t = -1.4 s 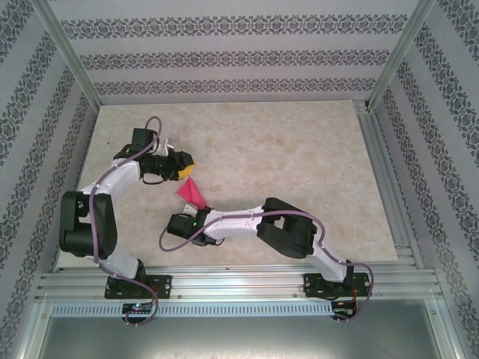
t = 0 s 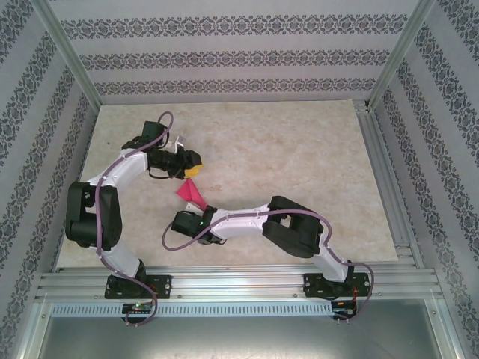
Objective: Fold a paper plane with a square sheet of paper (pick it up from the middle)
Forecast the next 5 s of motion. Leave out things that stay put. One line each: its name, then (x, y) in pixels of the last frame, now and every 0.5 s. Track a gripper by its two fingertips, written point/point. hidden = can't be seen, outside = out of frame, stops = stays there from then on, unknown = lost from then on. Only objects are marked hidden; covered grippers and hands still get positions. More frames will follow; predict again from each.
pink folded paper plane: (194, 200) (196, 203) (198, 206) (198, 208) (198, 209) stops
robot's left gripper: (198, 172)/(204, 166) (202, 191)/(206, 185) (197, 197)/(202, 192) (195, 198)/(199, 195) (194, 202)/(197, 200) (193, 203)/(195, 201) stops

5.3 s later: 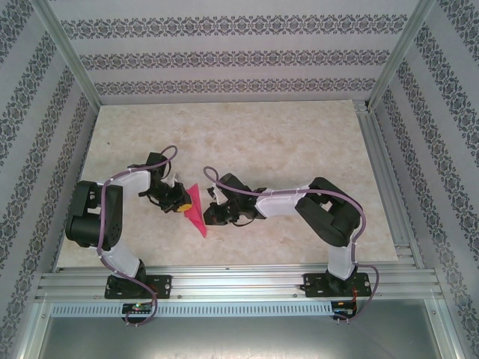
pink folded paper plane: (194, 210) (193, 210) (192, 210) (192, 210) (192, 210) (193, 209) (198, 204) (203, 200) stops
robot's left gripper: (189, 208)/(191, 206) (188, 207)/(190, 205) (188, 207)/(190, 205) (188, 208)/(190, 206) (188, 208)/(190, 206) (191, 204)/(194, 202) (196, 200)/(200, 196) (200, 192)/(203, 188) stops
robot's right gripper: (204, 223)/(204, 223) (202, 226)/(202, 226) (202, 231)/(202, 231) (200, 231)/(203, 230) (198, 232)/(200, 231) (202, 231)/(202, 231) (216, 220)/(216, 220) (222, 216)/(222, 216) (220, 216)/(221, 216) (219, 217)/(223, 212) (232, 205)/(235, 204)

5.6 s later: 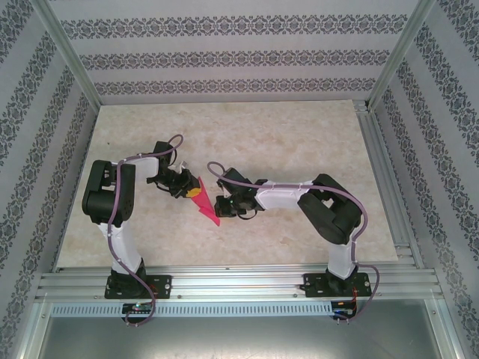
robot's right gripper: (217, 214)/(217, 214) (214, 218)/(214, 218) (214, 218)/(214, 218) (208, 210)/(208, 210) (202, 214)/(202, 214) (204, 212)/(204, 212) (205, 208)/(205, 208) (206, 209)/(206, 209) (206, 208)/(206, 208) (212, 204)/(213, 204) (212, 212)/(212, 212)

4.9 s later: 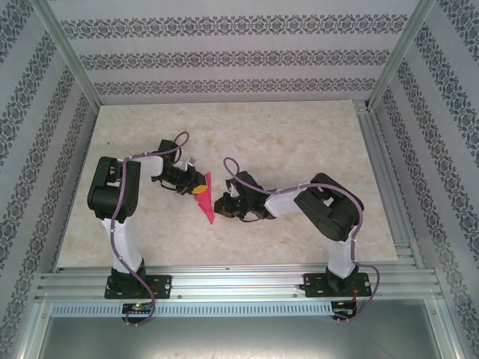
robot's left gripper: (205, 190)/(208, 187) (205, 190)/(208, 187) (205, 190)/(208, 187) (205, 190)/(208, 187) (205, 190)/(207, 187) (203, 187)/(210, 180) (166, 166)/(177, 155) (156, 180)/(167, 168) (159, 181)/(169, 169) stops
robot's right gripper: (213, 211)/(213, 211) (210, 213)/(210, 213) (211, 212)/(211, 212) (207, 215)/(207, 215) (206, 216)/(206, 216) (213, 205)/(216, 205) (190, 201)/(197, 198) (201, 205)/(213, 200) (195, 208)/(214, 201) (195, 211)/(212, 205) (204, 211)/(211, 208)

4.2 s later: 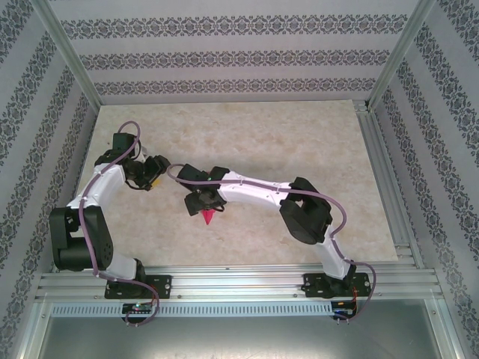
pink folded paper plane: (208, 200) (210, 197) (211, 194) (213, 190) (216, 184) (247, 173) (278, 162) (279, 160) stops
robot's left gripper: (160, 181)/(170, 170) (161, 182)/(171, 170) (161, 182)/(171, 170) (161, 182)/(171, 170) (162, 182)/(172, 171) (172, 179)/(182, 168) (186, 179)/(197, 169) (183, 175)/(194, 165) (147, 164)/(165, 156) (128, 170)/(150, 164) (134, 165)/(156, 159)
robot's right gripper: (195, 209)/(213, 203) (198, 212)/(211, 207) (210, 210)/(214, 209) (215, 205)/(215, 205) (216, 202)/(216, 202) (249, 183)/(249, 183) (277, 175)/(277, 175) (274, 169)/(285, 169) (318, 150)/(346, 156) (289, 148)/(312, 150) (268, 159)/(284, 159)

